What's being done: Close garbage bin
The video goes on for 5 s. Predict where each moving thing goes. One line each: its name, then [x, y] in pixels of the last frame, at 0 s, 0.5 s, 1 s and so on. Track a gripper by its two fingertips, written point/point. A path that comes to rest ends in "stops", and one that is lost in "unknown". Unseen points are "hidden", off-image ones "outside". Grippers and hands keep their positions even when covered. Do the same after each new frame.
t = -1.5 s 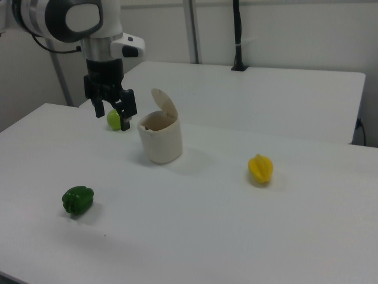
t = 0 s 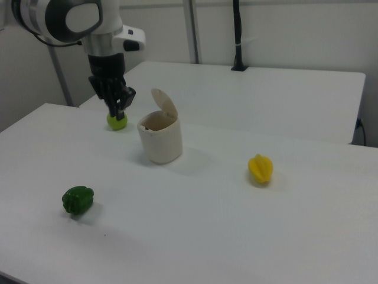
cream garbage bin lid: [165, 104] [165, 104] [165, 104] [165, 104] [164, 104] [163, 106] [161, 112] [159, 118] [158, 121] stops
gripper: [121, 118]/[115, 115] [138, 87]/[137, 86] [160, 75]/[160, 75] [169, 75]/[168, 75] [171, 86]/[171, 86] [169, 93]/[169, 93] [165, 105]/[165, 105] [161, 117]/[161, 117] [160, 123]/[159, 123] [157, 124]/[157, 124] [157, 124]/[157, 124]

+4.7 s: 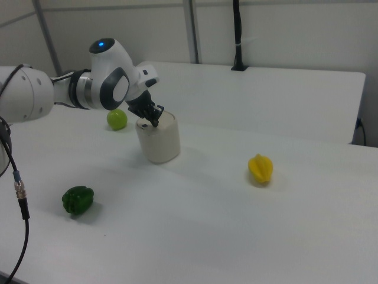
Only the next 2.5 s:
gripper: [157, 124]/[157, 124] [157, 124]/[156, 124] [161, 120]/[161, 120] [147, 122]/[143, 120] [123, 135]/[112, 130] [110, 139]/[87, 129]

